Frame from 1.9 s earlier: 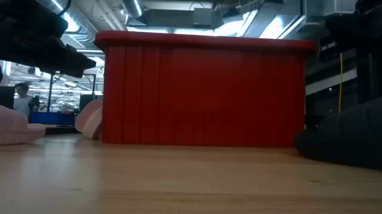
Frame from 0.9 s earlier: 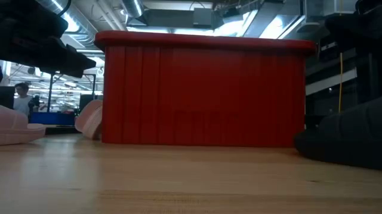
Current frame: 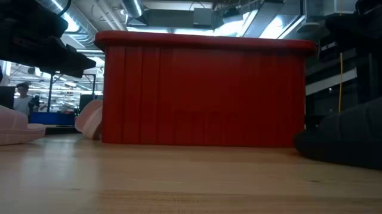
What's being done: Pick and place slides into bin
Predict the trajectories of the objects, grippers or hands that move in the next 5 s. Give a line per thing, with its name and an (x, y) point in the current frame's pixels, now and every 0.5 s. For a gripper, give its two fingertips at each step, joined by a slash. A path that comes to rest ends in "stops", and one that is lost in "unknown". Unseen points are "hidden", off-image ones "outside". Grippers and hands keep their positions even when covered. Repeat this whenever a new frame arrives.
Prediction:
robot's left gripper: (94, 65)/(94, 65) (94, 65)/(94, 65) (95, 65)/(94, 65) (95, 65)/(95, 65) (95, 63)/(95, 63) (95, 26)/(95, 26) outside outside outside outside outside
robot's right gripper: (332, 10)/(329, 11) (332, 10)/(329, 12) (306, 34)/(305, 35) (306, 34)/(305, 35) (306, 34)/(306, 35) (316, 8)/(316, 8) outside outside outside outside (367, 11)/(366, 11)

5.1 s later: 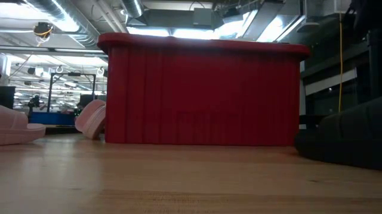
robot's right gripper: (366, 17)/(366, 17) (357, 51)/(355, 53) (351, 74)/(349, 76) (339, 86)/(342, 85) (328, 85)/(332, 85) (324, 93)/(328, 90) (319, 99)/(325, 94) (331, 100)/(336, 99) (361, 92)/(358, 95) (356, 111)/(352, 113) (350, 118)/(346, 120)

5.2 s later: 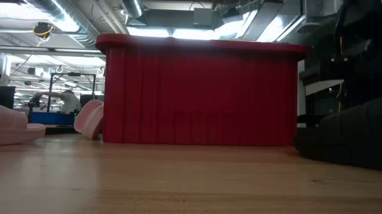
black slide sandal: (333, 128) (333, 128) (334, 127) (335, 127) (340, 121) (346, 108) (351, 92) (347, 68) (328, 52) (307, 40) (283, 21)
robot's right gripper: (354, 127)/(349, 128) (352, 133)/(347, 133) (357, 139)/(348, 137) (353, 143)/(347, 141) (346, 134)/(346, 134) (348, 89)/(347, 90) (374, 36)/(374, 37) (357, 9)/(356, 11) (333, 3)/(333, 4) outside outside

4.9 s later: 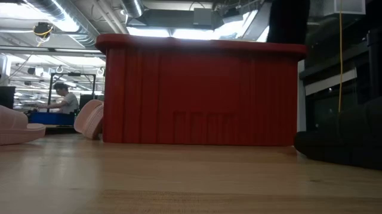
black slide sandal: (288, 23) (263, 13) (238, 18) (217, 34) (205, 37) (222, 54) (225, 67) hidden hidden hidden hidden
robot's right gripper: outside outside outside (220, 6)/(220, 6) (214, 10)/(214, 9) (217, 45)/(217, 45) (229, 66)/(229, 66) (227, 79)/(226, 79) (225, 87)/(224, 87) (222, 92)/(222, 92) (224, 93)/(223, 93)

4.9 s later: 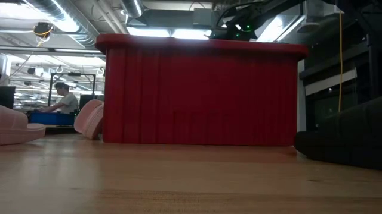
robot's right gripper: (223, 93)/(223, 92) (223, 92)/(222, 92) (224, 93)/(224, 93) (224, 93)/(223, 93) (221, 93)/(221, 93) (224, 101)/(224, 101) stops

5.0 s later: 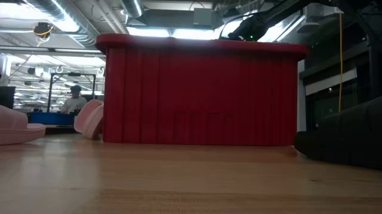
robot's right gripper: (227, 102)/(226, 102) (218, 76)/(218, 76) (216, 26)/(216, 26) outside outside outside outside outside outside outside outside

